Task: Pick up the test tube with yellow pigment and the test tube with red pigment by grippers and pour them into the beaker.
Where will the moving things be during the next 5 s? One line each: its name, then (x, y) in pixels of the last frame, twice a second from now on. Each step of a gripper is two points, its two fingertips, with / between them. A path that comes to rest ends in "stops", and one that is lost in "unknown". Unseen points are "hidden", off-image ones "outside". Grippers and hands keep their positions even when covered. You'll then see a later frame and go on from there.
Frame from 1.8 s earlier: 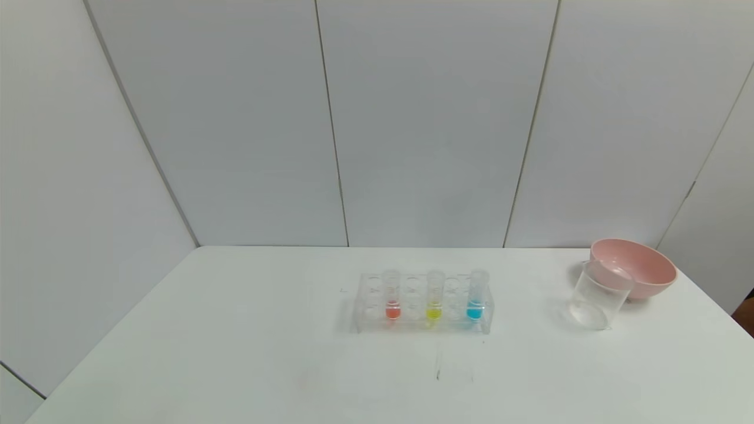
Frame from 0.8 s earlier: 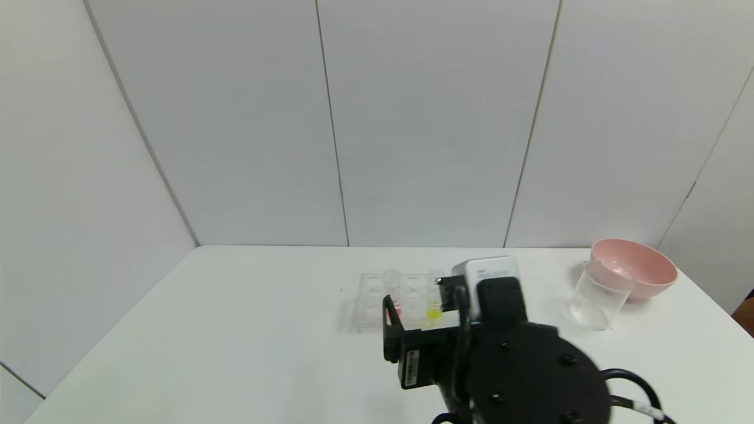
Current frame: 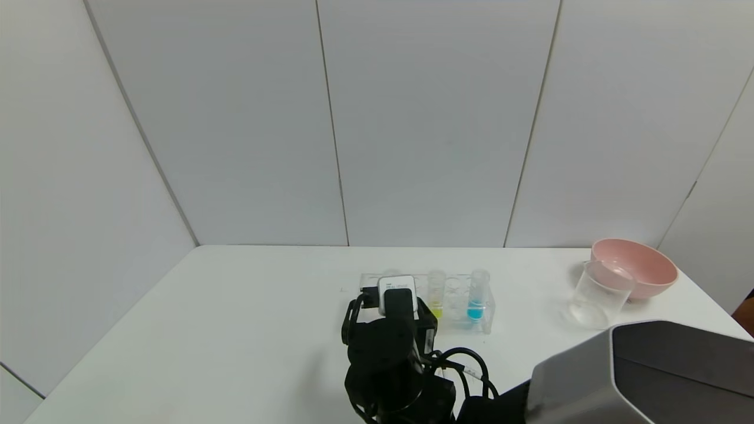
test tube with red pigment: (392, 298) (392, 298) hidden hidden hidden hidden hidden (594, 169) (685, 203) (704, 224) (676, 236)
robot's right gripper: (358, 303)/(417, 300) (361, 299)/(415, 296) (368, 291)/(412, 289) (385, 288)/(399, 287) (383, 278)/(398, 278) (377, 237)/(394, 236) (440, 170)/(459, 171) (571, 161)/(589, 161) (674, 193)/(691, 189) (698, 235)/(713, 225) (652, 241)/(664, 229)

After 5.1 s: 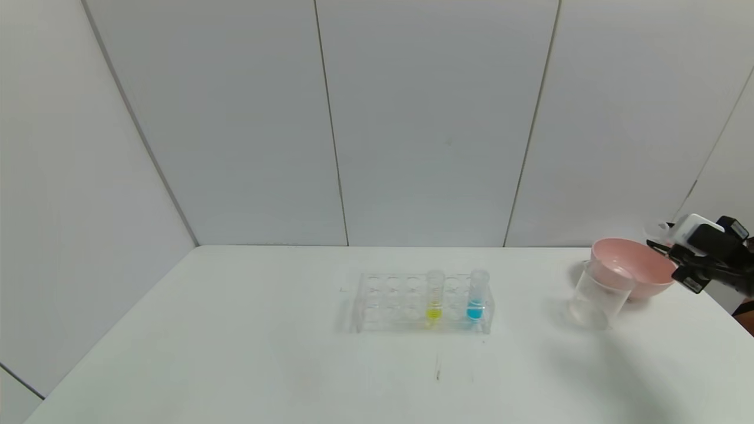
test tube with red pigment: (668, 239) (664, 242) (660, 245) (657, 249) (654, 252) (652, 250) (649, 249) (652, 220) (655, 206) (652, 232) (638, 258)
robot's right gripper: (651, 243)/(662, 230) (652, 245)/(661, 231) (650, 247)/(657, 233) (649, 250)/(654, 236) (652, 255)/(655, 240) (645, 251)/(647, 236) (649, 249)/(650, 235) (640, 219)/(647, 205) (637, 208)/(653, 203) (634, 232)/(649, 231) (620, 242)/(651, 241)

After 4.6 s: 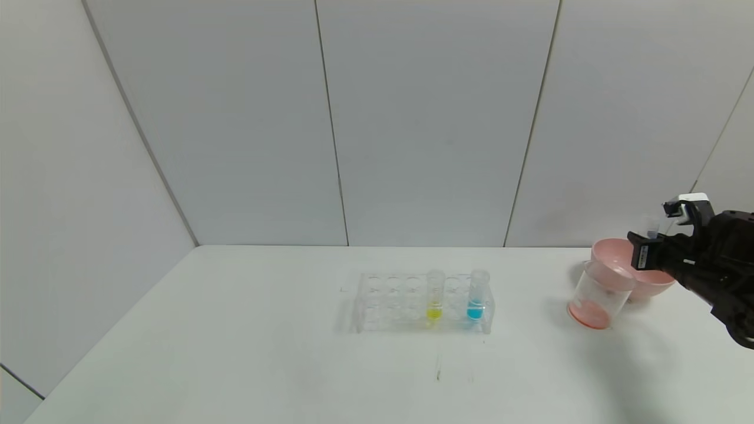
test tube with red pigment: (652, 237) (635, 263) (630, 270) (628, 272) hidden (628, 272) stops
robot's right gripper: (632, 235)/(647, 235) (619, 242)/(654, 241) (642, 213)/(694, 215) (624, 171)/(686, 184) (552, 236)/(628, 244) (453, 306)/(526, 295) (409, 317)/(472, 310) (409, 295)/(464, 293) (418, 291)/(459, 290) (430, 284)/(444, 284) (431, 271)/(445, 270)

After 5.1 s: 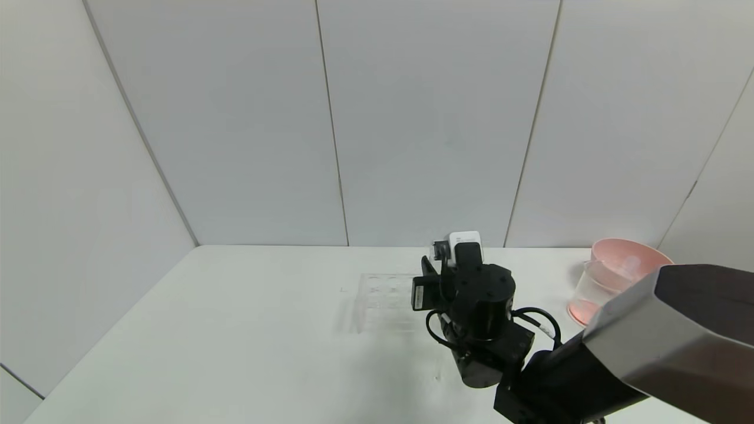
test tube with yellow pigment: hidden (482, 220) (604, 201) (686, 216) (695, 232) (678, 242) (666, 245) (657, 245) stops
robot's right gripper: (428, 262)/(443, 261) (462, 210)/(478, 211) (589, 191)/(606, 192) (684, 203)/(702, 199) (681, 228)/(697, 219) (663, 242)/(675, 230) (649, 244)/(659, 231) (646, 247)/(654, 234) (646, 246)/(654, 233) (645, 248)/(651, 235) (643, 251)/(649, 238)

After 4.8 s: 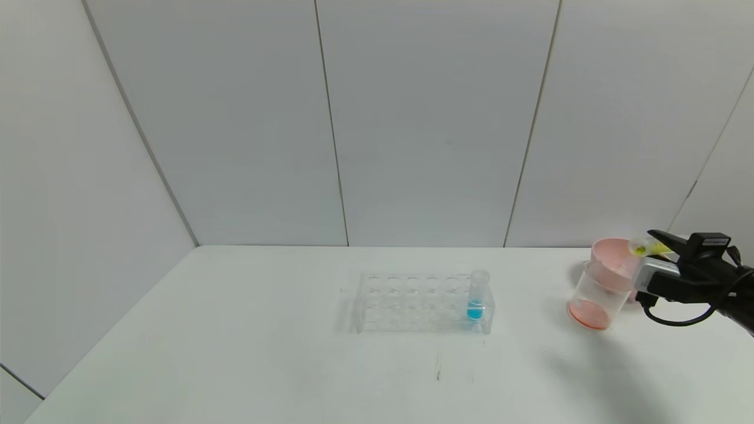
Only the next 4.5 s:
test tube with yellow pigment: (653, 247) (654, 246) (656, 245) (657, 244) (657, 243) (659, 231) (651, 234) (631, 264) (623, 270) (623, 270)
robot's right gripper: (644, 249)/(650, 236) (644, 250)/(650, 237) (646, 249)/(651, 236) (648, 246)/(652, 233) (650, 245)/(654, 232) (641, 222)/(651, 209) (640, 223)/(655, 217) (625, 234)/(660, 225) (647, 197)/(703, 185) outside

